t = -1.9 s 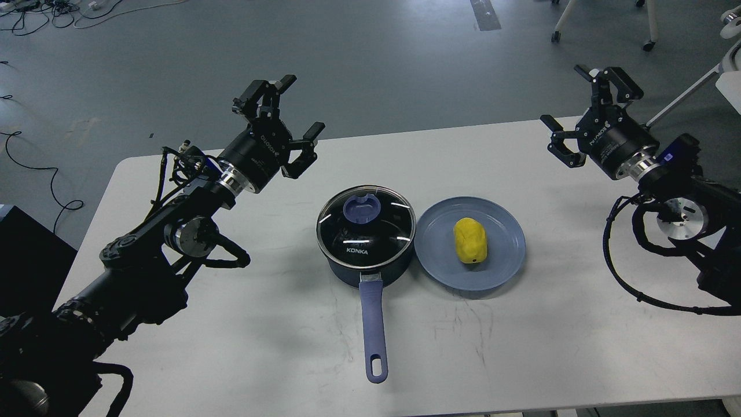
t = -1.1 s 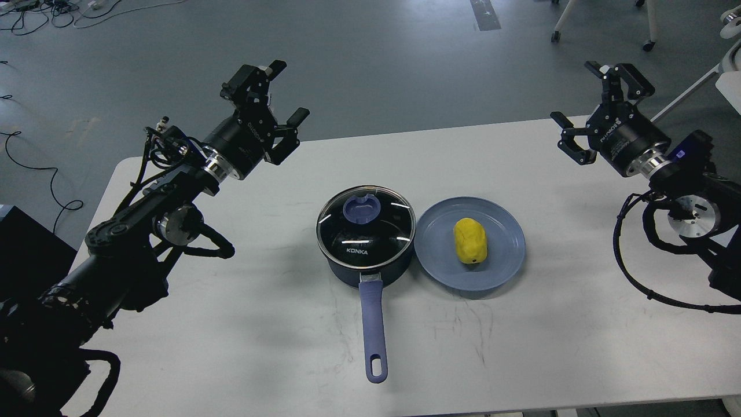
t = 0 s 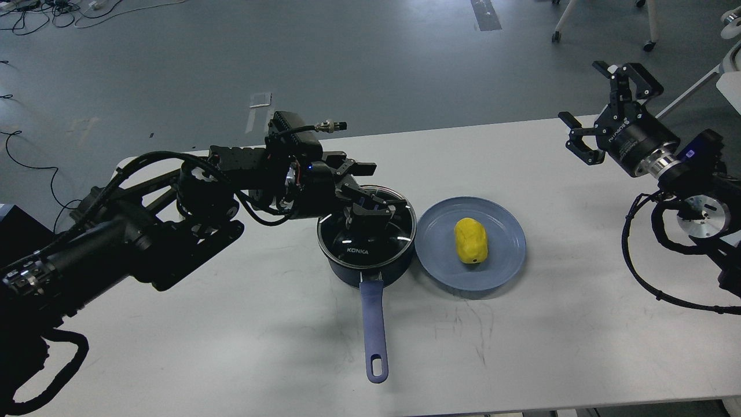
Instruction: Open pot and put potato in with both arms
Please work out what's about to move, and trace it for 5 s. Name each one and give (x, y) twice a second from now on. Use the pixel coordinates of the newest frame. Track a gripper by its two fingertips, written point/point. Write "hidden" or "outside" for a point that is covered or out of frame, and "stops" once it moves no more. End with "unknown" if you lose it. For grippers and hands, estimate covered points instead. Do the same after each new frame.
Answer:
glass lid with blue knob: (366, 226) (366, 226) (366, 226) (366, 226) (350, 197) (224, 220) (205, 260) (209, 269) stops
robot's left gripper: (408, 204)/(380, 171) (389, 220)/(362, 189) (387, 224)/(360, 195) (385, 219)/(367, 199) (365, 187)/(345, 167) (242, 209)/(219, 191) (222, 250)/(198, 235) (222, 259)/(194, 243) (228, 209)/(194, 202) (230, 64)/(234, 105) (256, 60)/(262, 102)
robot's right gripper: (601, 61)/(566, 109) (603, 62)/(568, 109) (602, 63)/(567, 110) (601, 63)/(566, 110) (602, 63)/(567, 110) (606, 61)/(570, 108) (608, 61)/(573, 109) (613, 60)/(578, 108) (617, 59)/(582, 107) (594, 4)/(580, 58) (463, 114)/(496, 125)

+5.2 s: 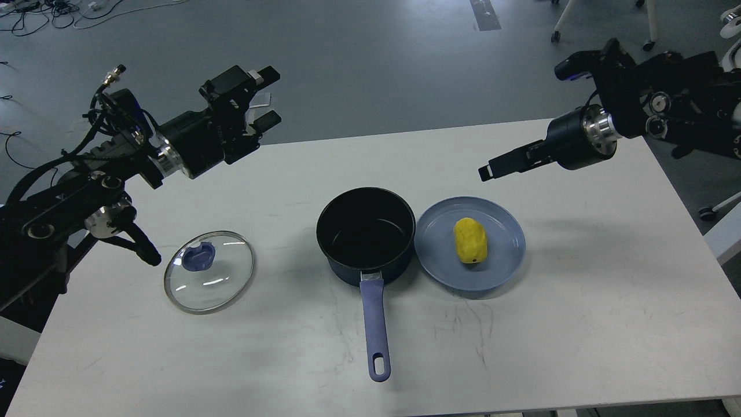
yellow potato: (470, 241) (470, 241) (470, 241) (470, 241) (470, 241) (462, 221) (431, 188) (383, 210) (382, 212) (380, 220) (350, 229)
robot's left gripper: (271, 64)/(275, 106) (274, 64)/(279, 106) (271, 64)/(276, 106) (267, 61)/(273, 104) (265, 60)/(271, 102) (262, 60)/(269, 103) (253, 60)/(260, 102) stops
robot's right gripper: (483, 166)/(520, 158) (458, 214)/(492, 197) (454, 235)/(487, 218) (454, 243)/(487, 226) (458, 244)/(475, 235) (461, 228)/(472, 223) (403, 183)/(415, 176) (373, 211)/(385, 202) (367, 212)/(389, 199) (362, 213)/(395, 196) (344, 180)/(380, 166)

